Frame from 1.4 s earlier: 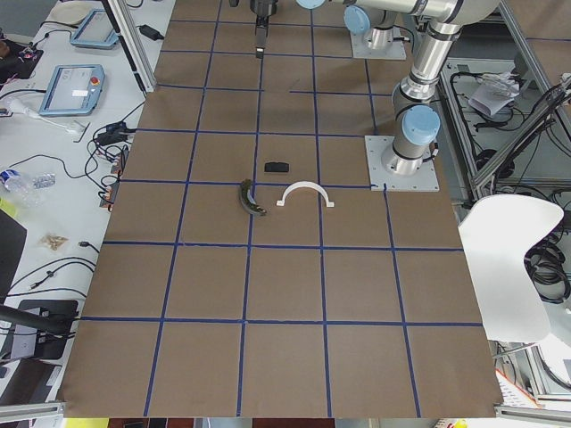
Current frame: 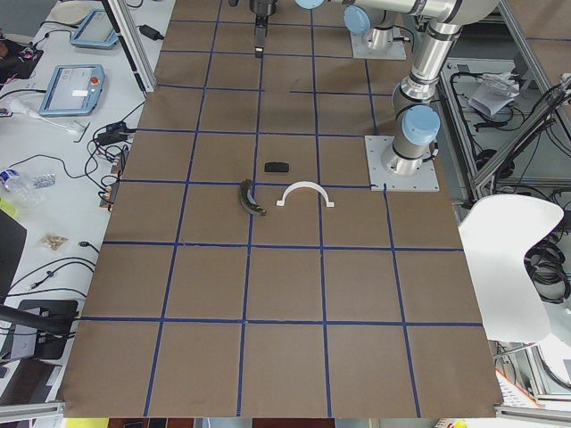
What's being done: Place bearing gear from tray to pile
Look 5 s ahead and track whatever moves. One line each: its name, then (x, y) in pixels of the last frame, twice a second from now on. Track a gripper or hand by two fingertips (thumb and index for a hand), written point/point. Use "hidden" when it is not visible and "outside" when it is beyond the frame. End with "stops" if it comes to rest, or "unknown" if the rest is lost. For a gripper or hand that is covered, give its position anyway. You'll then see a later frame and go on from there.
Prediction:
small black bearing gear: hidden hidden hidden hidden hidden hidden hidden hidden (260, 70) (271, 93) (280, 111)
robot's right gripper: outside outside outside outside outside outside (240, 18)/(239, 16) (251, 57)/(251, 54) (271, 88)/(271, 85) (280, 109)/(280, 106) (280, 112)/(281, 109)

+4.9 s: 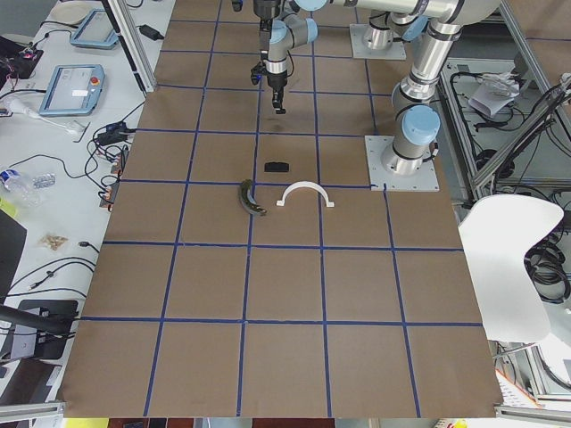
robot's left gripper: (264, 61)/(266, 43) (265, 62)/(267, 44) (263, 65)/(265, 47) (265, 67)/(266, 49) (261, 84)/(263, 67) (261, 90)/(264, 74) (262, 101)/(265, 85) (271, 111)/(273, 95) stops
robot's right gripper: (281, 113)/(281, 110) (275, 105)/(275, 102) (266, 87)/(268, 76) (259, 38)/(261, 24) outside outside outside outside outside outside outside

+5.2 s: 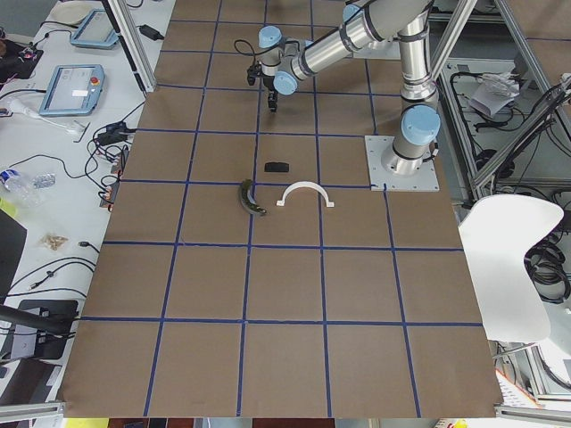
small black bearing gear: (274, 106) (273, 108) (267, 118) (262, 128) (260, 145) (262, 169) (268, 175) stops
small black bearing gear: hidden hidden hidden hidden hidden (253, 10) (262, 43) (268, 61) hidden hidden (274, 95)
robot's left gripper: (275, 111)/(276, 100) (275, 109)/(276, 104) (269, 105)/(270, 101) (264, 116)/(264, 112) (261, 149)/(262, 144) (266, 173)/(267, 167) (272, 176)/(273, 171) (269, 181)/(274, 166) (263, 169)/(267, 149) (261, 144)/(262, 125) (263, 110)/(261, 93)
robot's right gripper: outside outside outside outside outside (253, 7)/(252, 4) (261, 42)/(261, 38) (275, 78)/(275, 74) (277, 90)/(278, 86) (270, 81)/(270, 69) (265, 40)/(263, 27)

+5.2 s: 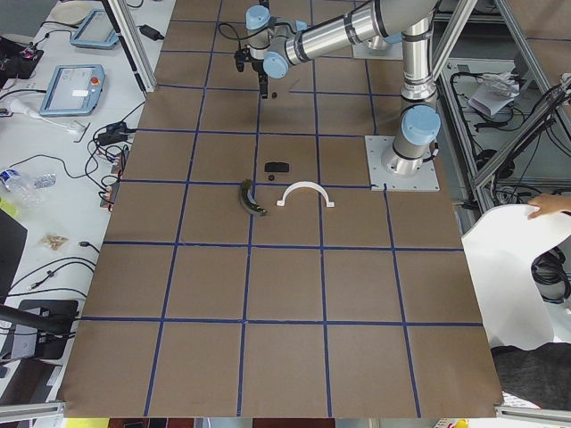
small black bearing gear: (274, 95) (274, 95) (274, 95) (274, 95) (271, 98) (268, 103) (264, 108) (268, 132) (275, 162) (279, 177) (279, 177)
white chair: (511, 272) (516, 290) (508, 255) (499, 215) (493, 192) (487, 176) (481, 160) (475, 147) (467, 135) (463, 123) (462, 116)
green-handled reacher tool: hidden hidden hidden hidden hidden hidden (492, 294) (496, 277) (502, 254) (506, 243) (512, 246)
hand on the left: (528, 217)/(527, 203) (550, 235)/(541, 221) (547, 204)/(540, 192) (541, 169)/(537, 159) (532, 147)/(528, 137) (521, 130)/(517, 119) (510, 113)/(505, 101) (496, 98)/(491, 87) (480, 84)/(477, 74) (475, 70)/(472, 62) (482, 60)/(479, 52)
hand on the right: outside outside outside outside outside outside (484, 287)/(485, 300) (488, 259)/(491, 270) (495, 220)/(500, 229) (499, 202)/(505, 211) (504, 204)/(510, 213)
robot's left gripper: (265, 99)/(264, 83) (273, 93)/(272, 78) (275, 95)/(275, 82) (276, 97)/(276, 84) (276, 95)/(276, 88) (272, 95)/(272, 91) (265, 111)/(266, 107) (272, 148)/(273, 144) (277, 175)/(278, 170) (280, 178)/(281, 173) (279, 181)/(282, 169)
robot's right gripper: (266, 24)/(263, 11) outside outside outside outside stops

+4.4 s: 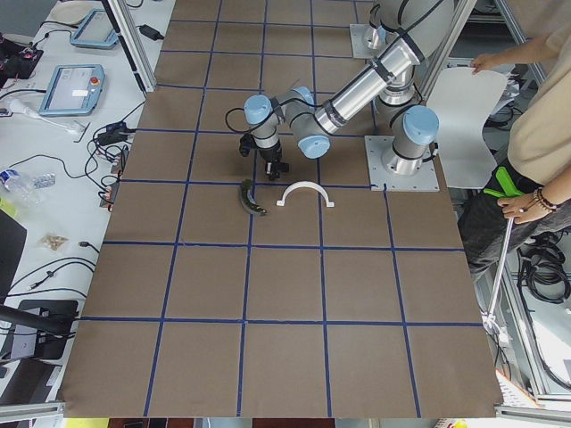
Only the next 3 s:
white chair: (464, 125) (462, 118) (460, 111) stops
green-handled reacher tool: (504, 243) (510, 245) (516, 248) (508, 241) (489, 226) (478, 212) (468, 198)
hand on the left: (473, 73)/(470, 65) (480, 63)/(477, 55) (487, 52)/(483, 45) (490, 81)/(485, 78) (490, 143)/(483, 145) (478, 155)/(471, 156) (465, 164)/(459, 161)
hand on the right: (498, 202)/(503, 210) (503, 204)/(508, 212) (507, 206)/(513, 214) (501, 206)/(505, 214) (486, 204)/(486, 213) (501, 186)/(501, 193) (520, 166)/(519, 172)
robot's left gripper: (279, 178)/(280, 173) (280, 179)/(282, 171) (272, 178)/(277, 159) (253, 124)/(256, 105) (260, 70)/(262, 52) (270, 64)/(271, 46) (270, 60)/(272, 42)

